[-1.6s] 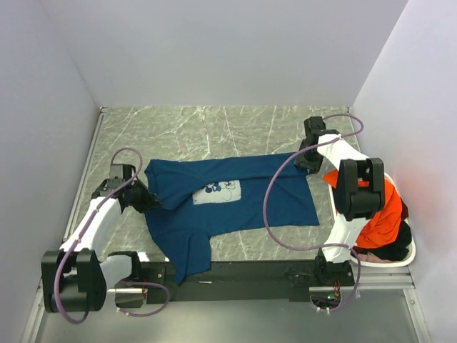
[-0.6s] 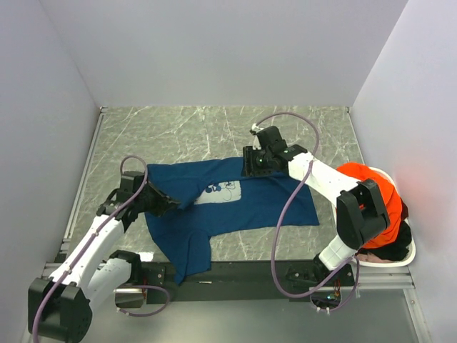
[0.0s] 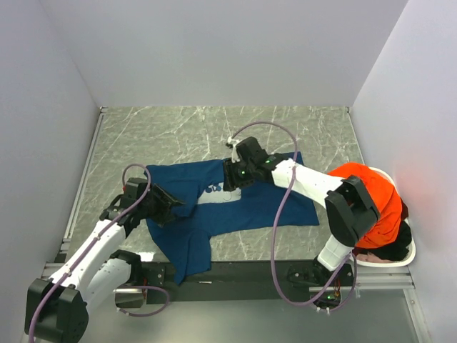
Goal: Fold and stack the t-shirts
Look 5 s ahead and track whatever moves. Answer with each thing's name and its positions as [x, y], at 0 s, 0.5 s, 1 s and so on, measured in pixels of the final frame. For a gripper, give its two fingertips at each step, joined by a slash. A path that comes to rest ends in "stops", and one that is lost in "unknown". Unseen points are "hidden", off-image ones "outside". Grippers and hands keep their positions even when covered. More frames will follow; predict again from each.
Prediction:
robot's left gripper: [176, 215]/[184, 203] [159, 193]/[168, 185] [164, 194]/[169, 191] [163, 186]/[166, 185] [162, 187]/[166, 185] [164, 184]/[176, 180] [178, 197]/[190, 197] [180, 191]/[190, 192] [170, 179]/[179, 180] [178, 183]/[186, 183] [179, 206]/[185, 204]
robot's right gripper: [223, 189]/[232, 186] [208, 205]/[214, 203] [197, 205]/[203, 204] [191, 202]/[195, 201] [178, 187]/[181, 187] [201, 179]/[208, 179] [235, 195]/[248, 194] [251, 194]/[265, 192] [255, 195]/[270, 193] [256, 197]/[270, 195] [256, 200]/[269, 199]

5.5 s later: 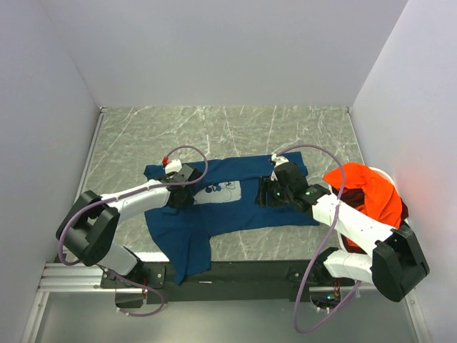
robot's left gripper: [179, 202]/[186, 200] [181, 194]/[185, 193] [187, 189]/[187, 189] [200, 201]/[200, 200] [201, 208]/[212, 203] [172, 220]/[182, 213] [172, 220]/[182, 213] [173, 219]/[183, 212] [174, 221]/[184, 214] [181, 218]/[181, 218] [183, 218]/[184, 218]
robot's right gripper: [256, 201]/[269, 199] [256, 201]/[269, 200] [256, 202]/[269, 200] [254, 203]/[266, 202] [231, 204]/[239, 203] [210, 207]/[216, 207] [207, 209]/[211, 209] [211, 207]/[211, 207] [212, 202]/[212, 202] [213, 203]/[213, 203] [216, 199]/[216, 199]

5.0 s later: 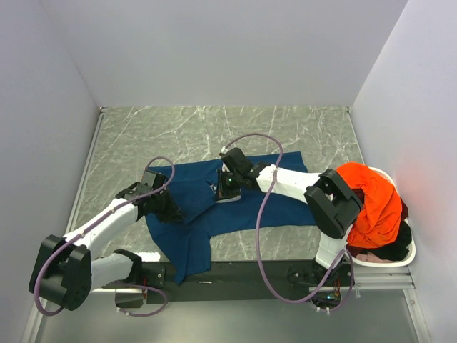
blue printed t-shirt: [221, 202] [221, 202] [221, 202] [220, 202] [204, 198] [199, 197] [197, 196] [195, 195] stops
robot's left gripper: [183, 218]/[184, 217] [179, 223]/[188, 218] [164, 193]/[172, 187] [157, 175]/[160, 173] [138, 166]/[142, 163] [136, 166]/[142, 162] [135, 165]/[140, 162] [133, 164]/[141, 159] [126, 161]/[140, 150] [125, 175]/[139, 165] [127, 172]/[140, 163]
robot's right gripper: [215, 199]/[215, 199] [219, 203]/[221, 203] [230, 188]/[235, 188] [267, 163]/[273, 165] [284, 153]/[290, 156] [282, 151]/[288, 154] [280, 153]/[280, 153] [286, 149]/[287, 150] [284, 155]/[288, 157] [273, 170]/[276, 170] [276, 176]/[279, 176]

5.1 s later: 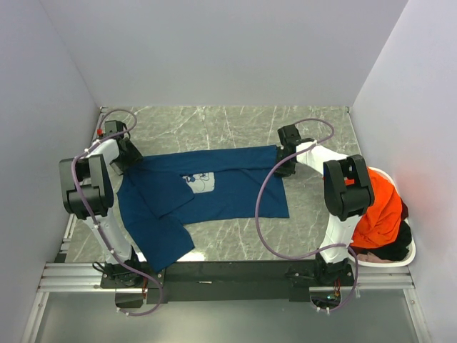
robot's right gripper: [276, 176]/[278, 176] [276, 174]/[277, 175] [276, 175]/[276, 175] [284, 173]/[284, 173] [284, 170]/[285, 170] [276, 172]/[279, 172] [275, 172]/[278, 172] [274, 172]/[276, 173] [275, 172]/[275, 172] [283, 166]/[283, 166] [284, 168]/[285, 168]

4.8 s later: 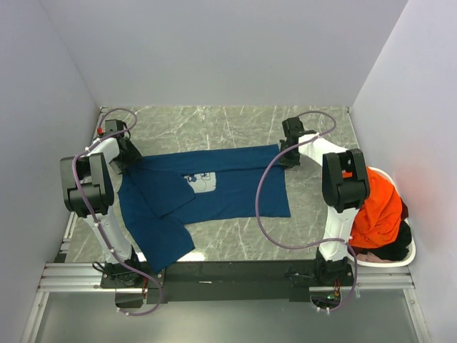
blue printed t-shirt: [195, 194] [195, 194] [195, 194] [196, 189] [201, 180] stops
robot's left gripper: [125, 172]/[138, 163] [123, 167]/[137, 156] [129, 166]/[144, 156] [139, 173]/[153, 164] [147, 161]/[161, 150] [122, 181]/[138, 168] [125, 205]/[136, 196] [129, 207]/[138, 200] [136, 203]/[136, 203] stops
robot's right gripper: [284, 168]/[284, 168] [283, 166]/[287, 167] [260, 158]/[264, 160] [260, 155]/[264, 157] [272, 140]/[276, 143] [281, 162]/[288, 165] [283, 188]/[291, 191] [283, 188]/[292, 191] [286, 193]/[294, 195] [288, 197]/[295, 199] [287, 198]/[293, 200]

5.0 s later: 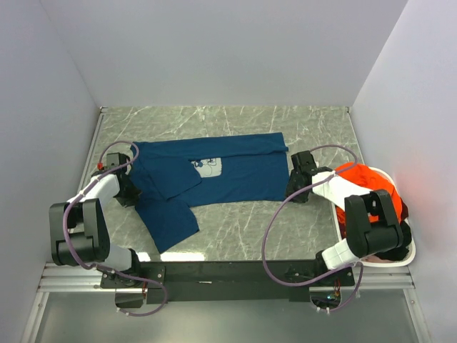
blue printed t-shirt: [201, 179] [202, 180] [206, 179] [206, 171] [207, 168] [207, 167] [207, 167] [207, 167] [207, 167] [211, 164] [214, 162]
robot's left gripper: [136, 203]/[136, 203] [136, 201]/[136, 201] [134, 189]/[134, 189] [135, 177]/[135, 177] [136, 168]/[136, 168] [136, 170]/[139, 167] [125, 174]/[139, 161] [154, 204]/[167, 197] [163, 212]/[172, 208] [167, 204]/[167, 204] [170, 155]/[170, 155]
robot's right gripper: [287, 198]/[293, 200] [294, 198]/[294, 198] [301, 187]/[301, 187] [298, 171]/[298, 171] [295, 165]/[295, 165] [292, 168]/[292, 168] [289, 157]/[296, 160] [281, 176]/[289, 178] [278, 193]/[285, 195] stops

